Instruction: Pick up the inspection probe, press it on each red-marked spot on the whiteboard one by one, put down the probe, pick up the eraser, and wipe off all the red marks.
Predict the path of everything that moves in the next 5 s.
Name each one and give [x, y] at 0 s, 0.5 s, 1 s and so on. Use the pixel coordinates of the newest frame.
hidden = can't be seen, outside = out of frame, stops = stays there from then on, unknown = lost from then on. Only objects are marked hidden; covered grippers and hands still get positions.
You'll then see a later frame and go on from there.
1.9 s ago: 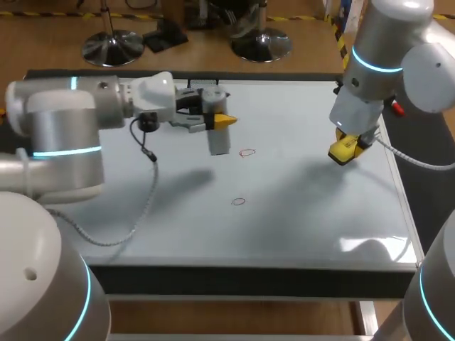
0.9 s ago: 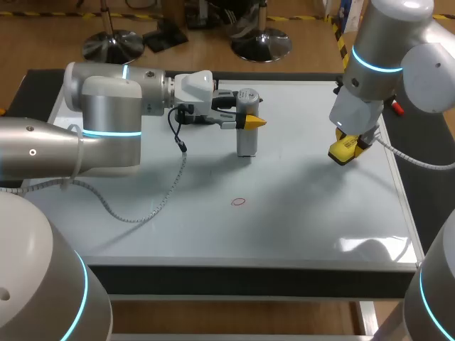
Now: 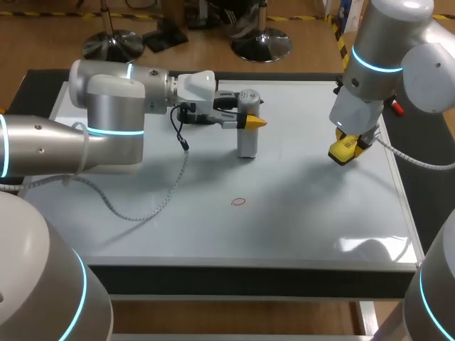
grey inspection probe: [248, 124] [248, 124] [248, 124] [248, 115] [247, 95] [247, 73] [249, 58] [250, 48] [251, 42] stops
robot's left gripper: [259, 110] [260, 110] [259, 110] [260, 103] [258, 82] [258, 56] [261, 39] [263, 30] stops

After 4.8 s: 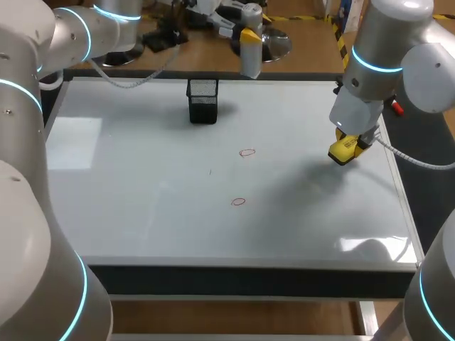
yellow whiteboard eraser: [346, 148] [327, 145] [291, 144] [258, 145] [239, 147] [241, 149] [251, 149] [261, 150] [282, 148] [310, 146] [333, 144]
robot's right gripper: [349, 146] [342, 143] [293, 140] [257, 143] [239, 144] [234, 148] [246, 150] [264, 151] [279, 141] [320, 136] [335, 141]

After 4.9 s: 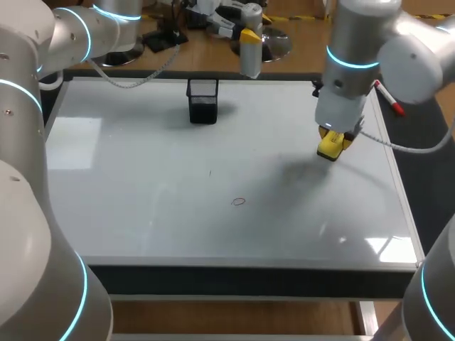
grey inspection probe: [251, 41] [253, 46] [255, 51] [256, 58] [255, 73] [257, 90] [258, 107] [250, 123] [241, 143] [239, 157] [239, 166]
robot's left gripper: [262, 28] [262, 28] [265, 31] [266, 45] [263, 58] [267, 80] [271, 96] [262, 114] [249, 133] [250, 148] [250, 155]

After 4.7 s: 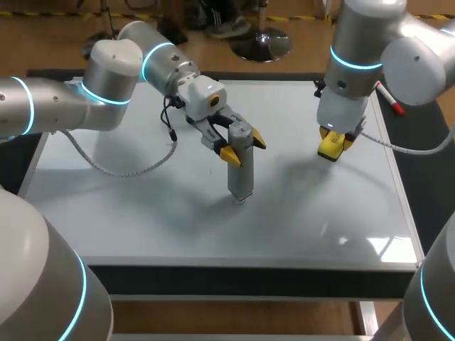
grey inspection probe: [240, 161] [237, 169] [236, 170] [235, 170] [229, 162] [214, 138] [188, 108] [167, 93] [146, 87] stops
robot's left gripper: [251, 151] [248, 159] [247, 161] [245, 162] [242, 159] [224, 129] [197, 99] [173, 84] [156, 79] stops

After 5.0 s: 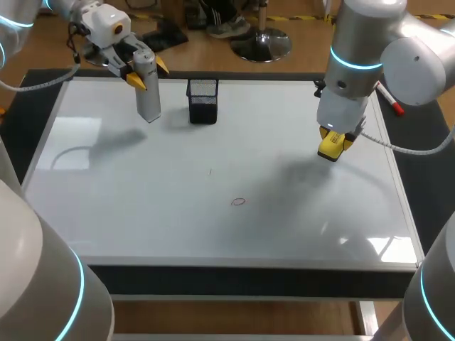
yellow whiteboard eraser: [333, 145] [313, 163] [288, 180] [256, 193] [232, 200] [229, 202] [243, 200] [257, 196] [264, 182] [267, 174] [267, 169]
robot's right gripper: [336, 141] [319, 151] [291, 178] [255, 192] [232, 198] [226, 202] [242, 199] [259, 197] [263, 176] [268, 172] [266, 169]

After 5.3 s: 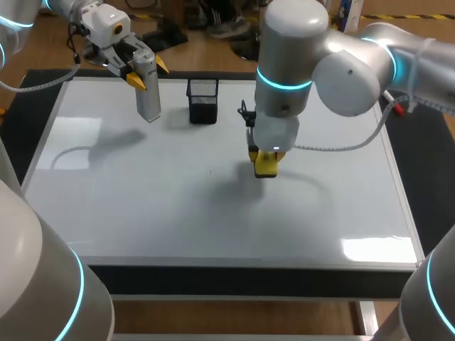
yellow whiteboard eraser: [266, 160] [259, 135] [255, 122] [251, 109] stops
robot's right gripper: [265, 159] [259, 134] [255, 114] [251, 109] [253, 111] [253, 111] [263, 108] [269, 87] [274, 66] [272, 50] [272, 50]

